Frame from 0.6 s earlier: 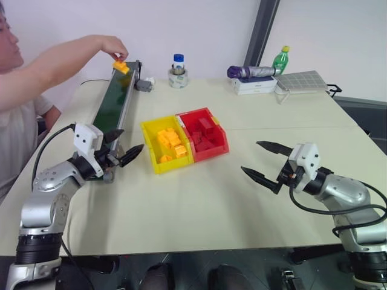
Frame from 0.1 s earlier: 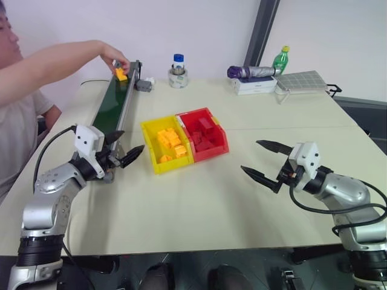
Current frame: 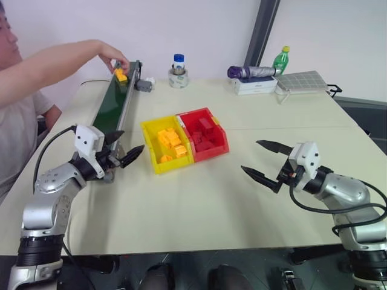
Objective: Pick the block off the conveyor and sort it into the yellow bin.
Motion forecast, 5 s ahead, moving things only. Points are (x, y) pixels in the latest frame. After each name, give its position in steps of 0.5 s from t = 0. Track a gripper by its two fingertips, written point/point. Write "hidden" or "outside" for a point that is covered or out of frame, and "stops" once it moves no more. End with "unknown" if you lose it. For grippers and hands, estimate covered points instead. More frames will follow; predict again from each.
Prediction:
yellow-orange toy block: (120, 75) (119, 82) (117, 89) (114, 96) (111, 105) (109, 113) (107, 123) (107, 119) (118, 110) (161, 125) (167, 147)
left gripper: (125, 131)/(145, 145) (101, 140)/(127, 152) (76, 150)/(109, 158) (69, 150)/(103, 157) (79, 138)/(111, 140) (85, 116)/(115, 115) (89, 119)/(114, 117) (95, 116)/(114, 115) (110, 108)/(125, 107) (152, 113)/(168, 117) (148, 106)/(172, 111)
right gripper: (256, 141)/(241, 166) (254, 141)/(239, 166) (252, 140)/(238, 166) (252, 141)/(237, 166) (251, 138)/(237, 163) (249, 137)/(235, 162) (249, 141)/(235, 166) (249, 142)/(235, 166) (251, 140)/(236, 163) (257, 130)/(240, 153) (256, 131)/(239, 154)

